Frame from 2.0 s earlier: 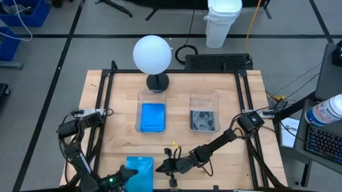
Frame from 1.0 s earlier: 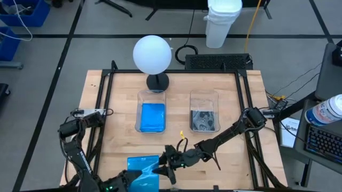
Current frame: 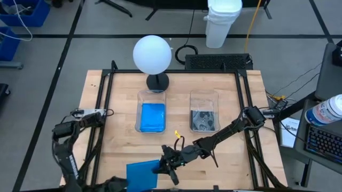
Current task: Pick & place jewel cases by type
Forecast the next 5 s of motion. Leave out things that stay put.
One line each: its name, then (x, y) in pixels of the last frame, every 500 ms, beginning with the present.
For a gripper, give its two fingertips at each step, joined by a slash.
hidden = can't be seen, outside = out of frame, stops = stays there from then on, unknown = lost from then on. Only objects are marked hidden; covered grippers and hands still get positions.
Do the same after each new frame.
blue jewel case: (142, 177) (146, 163) (150, 130) (150, 111) (149, 111) (149, 111) (148, 114) (151, 115) stops
robot's left gripper: (131, 183)/(133, 180) (124, 186)/(127, 191) (137, 172)/(137, 177) (144, 175)/(144, 175) (145, 173)/(145, 174) stops
robot's right gripper: (151, 170)/(151, 169) (156, 167)/(156, 165) (157, 128)/(157, 126) (158, 109)/(157, 107) (155, 108)/(155, 107) (155, 106)/(155, 106) (153, 110)/(154, 109) (158, 113)/(158, 112) (158, 114)/(160, 110) (159, 115)/(160, 109) (160, 115)/(162, 108)

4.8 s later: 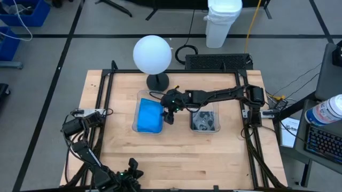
robot's left gripper: (144, 173)/(144, 174) (146, 171)/(146, 172) (151, 167)/(150, 168) (151, 146)/(151, 146) (134, 122)/(134, 122) (126, 126)/(126, 126) (119, 125)/(119, 125) (121, 126)/(121, 126) (127, 122)/(127, 122) (127, 141)/(127, 141) (135, 134)/(135, 134)
robot's right gripper: (159, 114)/(161, 107) (163, 116)/(165, 108) (164, 122)/(164, 114) (178, 117)/(178, 117) (204, 115)/(204, 115) (212, 115)/(212, 115) (213, 118)/(213, 118) (213, 117)/(213, 117) (213, 120)/(213, 120) (213, 121)/(213, 121) (210, 122)/(210, 122)

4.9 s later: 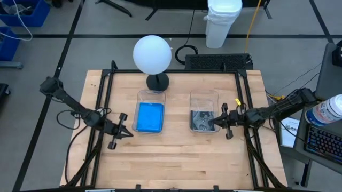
robot's left gripper: (133, 137)/(133, 137) (137, 131)/(137, 131) (138, 127)/(138, 127) (139, 126)/(139, 126) (141, 121)/(141, 121) (139, 126)/(139, 127) (130, 125)/(130, 125) (131, 125)/(131, 125) (131, 124)/(131, 124) (131, 124)/(131, 124) (134, 122)/(134, 123)
robot's right gripper: (210, 121)/(210, 121) (212, 120)/(212, 120) (213, 118)/(213, 118) (212, 120)/(212, 120) (210, 116)/(210, 116) (213, 119)/(213, 119) (218, 123)/(218, 123) (217, 127)/(217, 127) (218, 117)/(218, 117) (224, 125)/(224, 125) (218, 119)/(218, 119)

